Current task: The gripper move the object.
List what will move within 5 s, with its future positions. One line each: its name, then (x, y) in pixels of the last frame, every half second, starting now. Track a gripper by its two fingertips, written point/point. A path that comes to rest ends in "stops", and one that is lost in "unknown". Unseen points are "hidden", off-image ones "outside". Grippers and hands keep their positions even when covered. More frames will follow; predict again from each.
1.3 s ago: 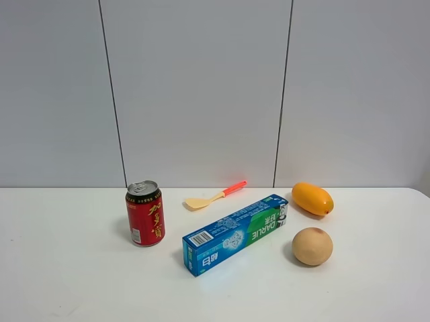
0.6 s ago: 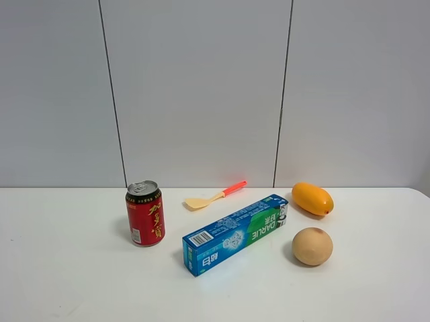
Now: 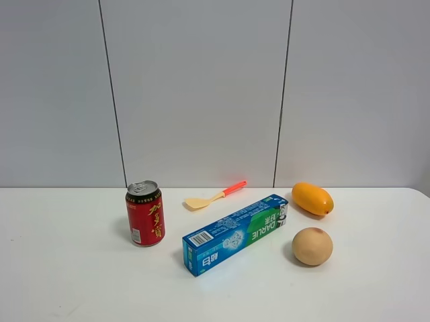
blue and green toothpaste box: (236, 234) (236, 234) (236, 234) (236, 234) (236, 234) (236, 234) (235, 236) (229, 223) (202, 146) (163, 99) (86, 178)
black robot gripper: outside outside outside (230, 160)/(287, 181) (226, 182)/(277, 206) (222, 205)/(267, 231) (224, 220)/(257, 240) (220, 215)/(241, 225) (185, 145)/(208, 147) (143, 108)/(166, 102) (83, 202)/(98, 191)

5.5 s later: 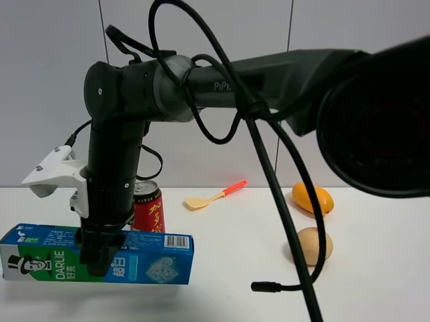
blue and green toothpaste box: (97, 254) (115, 273) (128, 281) (133, 283) stops
black robot gripper: (97, 276)/(106, 260) (115, 292)/(120, 275) (127, 300)/(130, 282) (127, 299)/(137, 265) (114, 184)/(145, 146) (135, 48)/(178, 23) (260, 44)/(293, 23) (402, 113)/(429, 70) outside outside outside

